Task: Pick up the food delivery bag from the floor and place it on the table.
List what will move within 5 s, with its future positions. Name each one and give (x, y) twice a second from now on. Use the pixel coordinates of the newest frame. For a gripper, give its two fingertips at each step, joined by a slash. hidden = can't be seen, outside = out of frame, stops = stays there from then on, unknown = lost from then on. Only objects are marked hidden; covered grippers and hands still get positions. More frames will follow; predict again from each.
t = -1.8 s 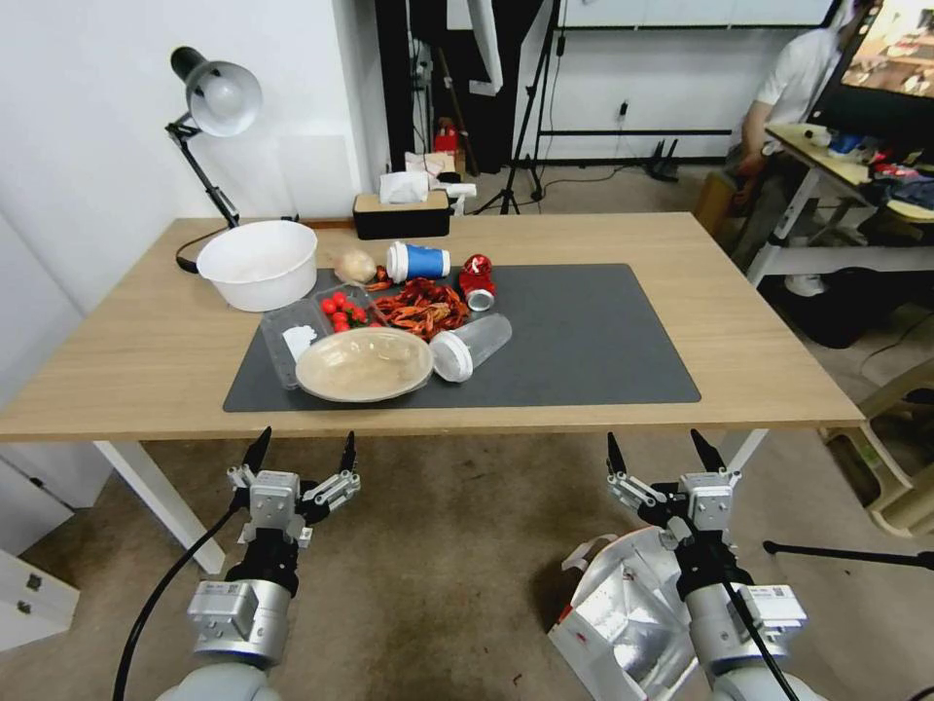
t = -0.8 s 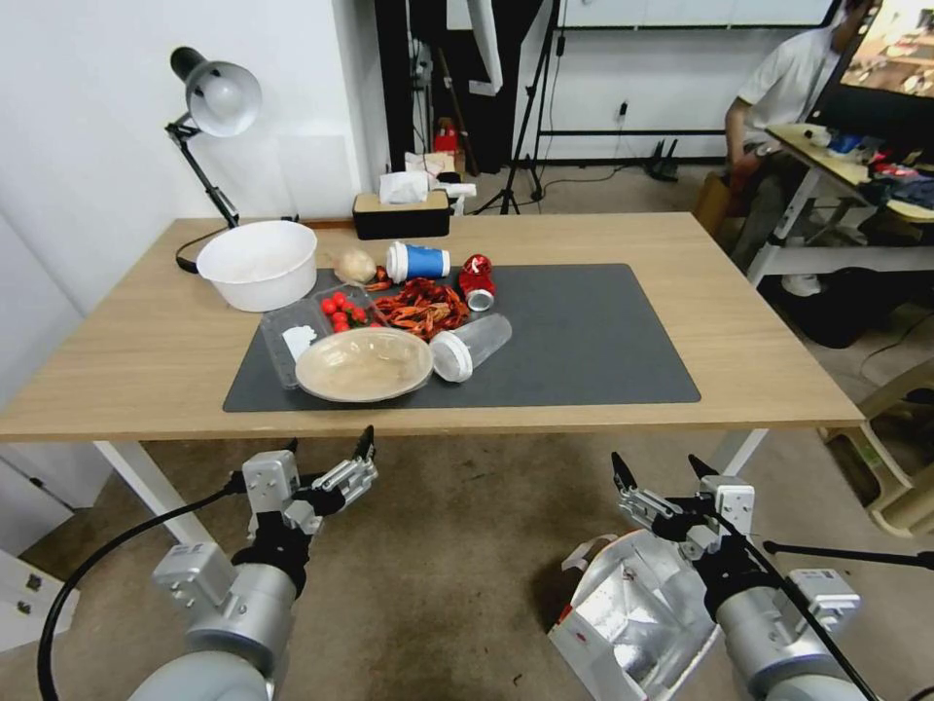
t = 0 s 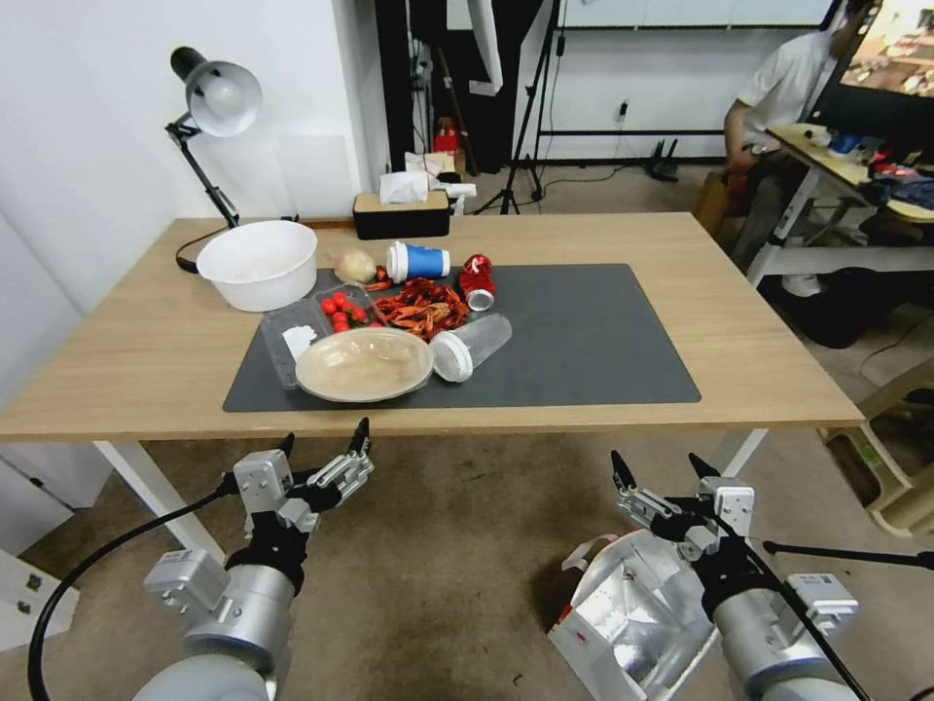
white and red delivery bag: (639, 616) (640, 615) (642, 614) (645, 613) (649, 610) (652, 608) (658, 604) (663, 599) (668, 595) (674, 591) (678, 588)

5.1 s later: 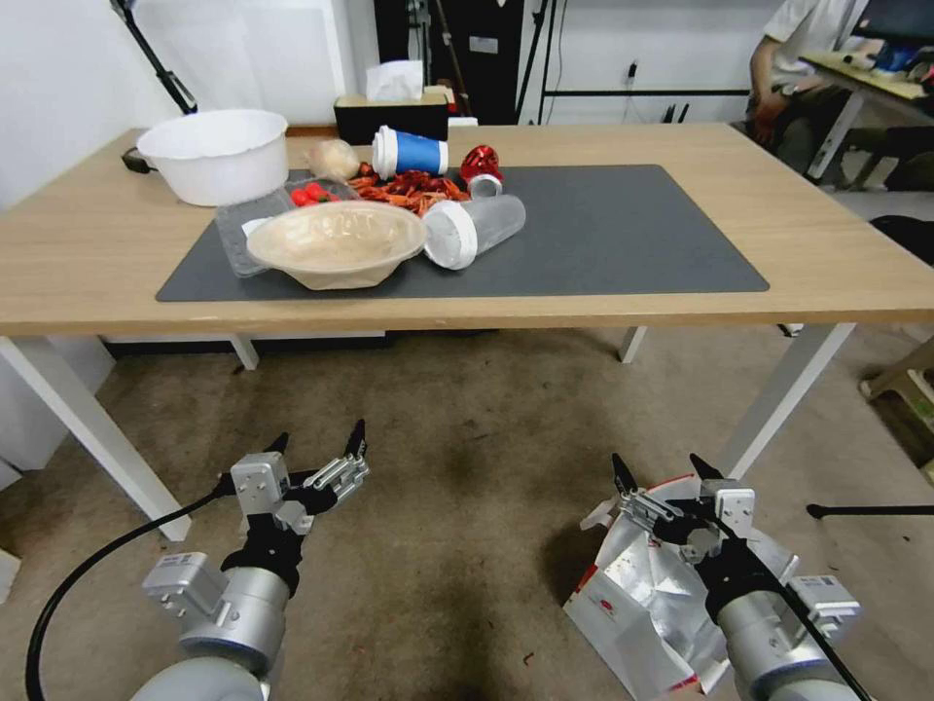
white and red delivery bag: (679, 587) (683, 583) (687, 578) (692, 575) (697, 570) (701, 566) (705, 562) stops
robot's left gripper: (290, 434)/(363, 421) (291, 434)/(364, 422) (292, 435)/(364, 422) (293, 435)/(364, 422) (293, 435)/(365, 423) (294, 435)/(366, 423) (296, 434)/(368, 423) (297, 435)/(368, 424) (300, 432)/(371, 422) (304, 427)/(377, 420) (308, 426)/(379, 421)
robot's right gripper: (691, 457)/(616, 457) (692, 458)/(617, 458) (690, 458)/(616, 458) (692, 456)/(617, 457) (693, 456)/(618, 456) (693, 456)/(618, 457) (695, 456)/(620, 457) (697, 456)/(621, 456) (699, 457)/(624, 457) (831, 479)/(741, 476) (877, 584)/(776, 562)

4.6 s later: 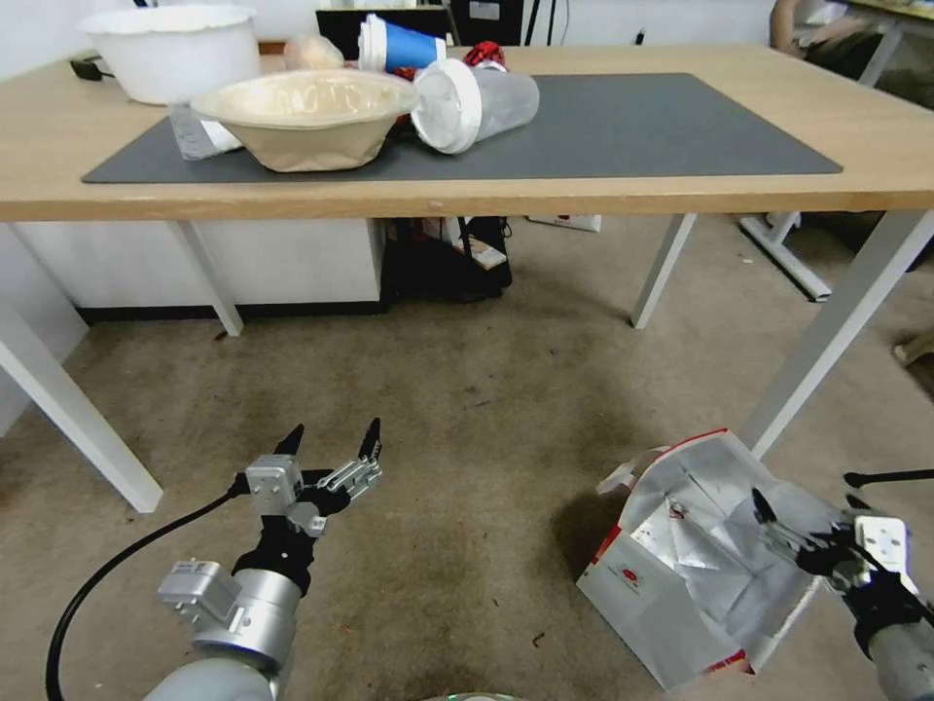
white and red delivery bag: (711, 556) (711, 556) (711, 556) (711, 556) (711, 556) (713, 560) (717, 564) (719, 556) (717, 540) (683, 532) (622, 557)
robot's left gripper: (306, 426)/(379, 419) (308, 426)/(379, 421) (307, 425)/(377, 419) (306, 427)/(377, 421) (304, 430)/(375, 424) (300, 429)/(371, 422) (295, 427)/(367, 420) (294, 426)/(366, 418) (289, 423)/(361, 415) stops
robot's right gripper: (848, 498)/(756, 491) (874, 591)/(774, 567) (857, 617)/(763, 588) (861, 590)/(771, 562) (863, 565)/(777, 538) (837, 565)/(784, 548) (806, 551)/(801, 549) (799, 523)/(799, 523) (725, 438)/(725, 438) (664, 422)/(664, 422) (638, 457)/(638, 457)

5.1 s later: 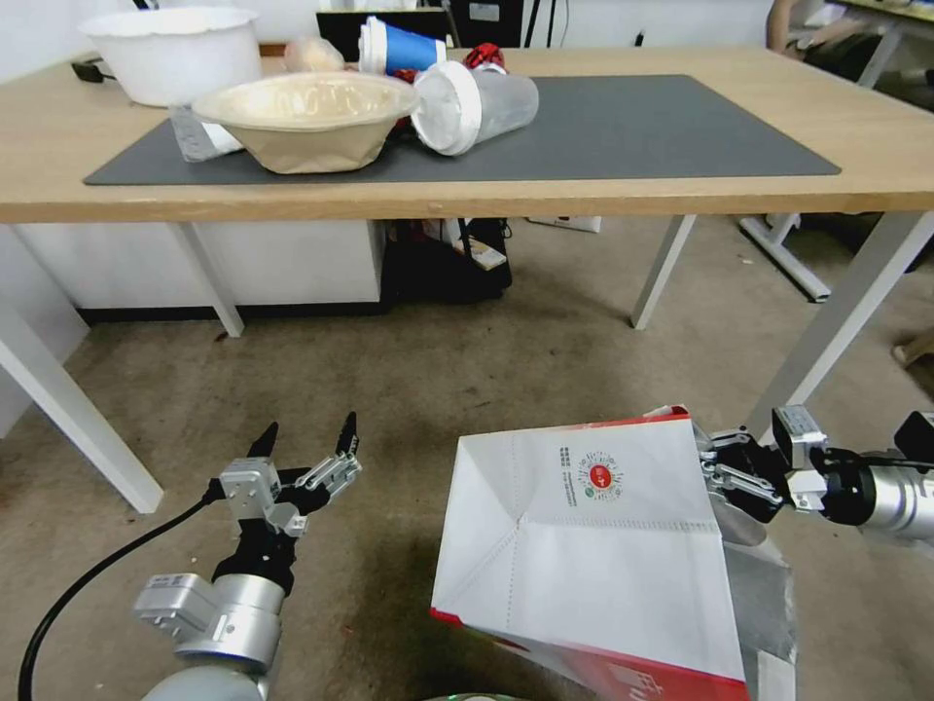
white and red delivery bag: (610, 562) (619, 580) (607, 574) (609, 571) (606, 571) stops
robot's right gripper: (639, 457)/(639, 458) (647, 475)/(647, 475) (651, 470)/(651, 471) (651, 466)/(651, 466) (647, 467)/(647, 467) stops

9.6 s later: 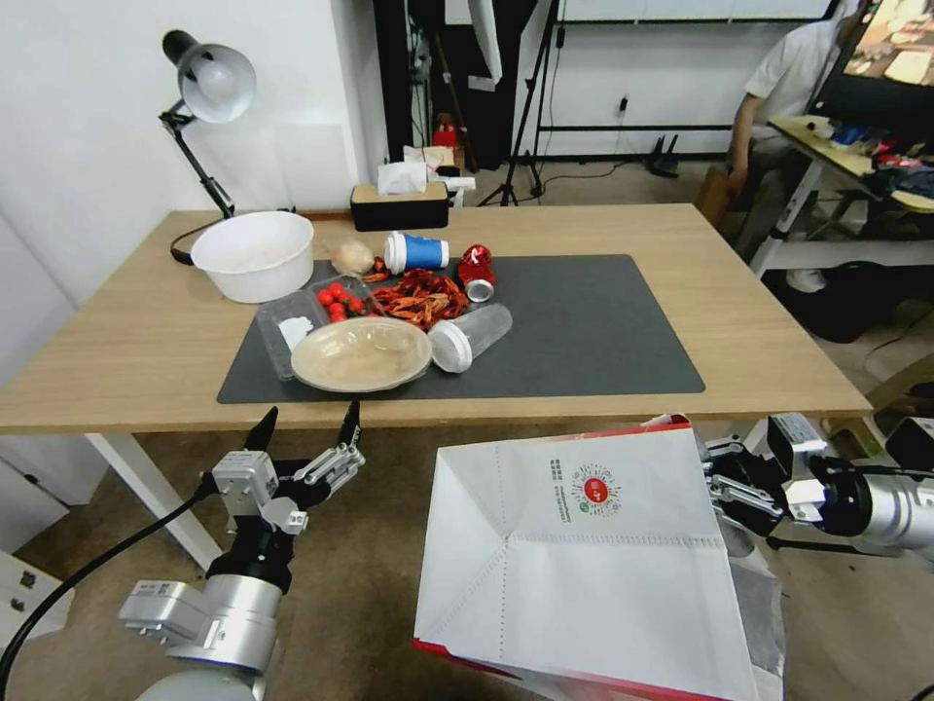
white and red delivery bag: (594, 575) (595, 574) (595, 573) (645, 502) (701, 388) (740, 224) (787, 245) (729, 243) (695, 234) (672, 229) (649, 230)
robot's left gripper: (281, 409)/(358, 402) (283, 410)/(359, 403) (280, 409)/(357, 402) (277, 405)/(354, 398) (269, 401)/(347, 394) (267, 402)/(347, 395) (269, 403)/(350, 396) (265, 405)/(348, 399) stops
robot's right gripper: (633, 469)/(633, 469) (631, 470)/(631, 471) (634, 470)/(634, 470) (694, 398)/(694, 399) (789, 191)/(789, 191) (853, 83)/(853, 83) (891, 126)/(891, 126) (814, 155)/(814, 154) (780, 158)/(777, 153) (787, 163)/(762, 139) (822, 160)/(769, 136)

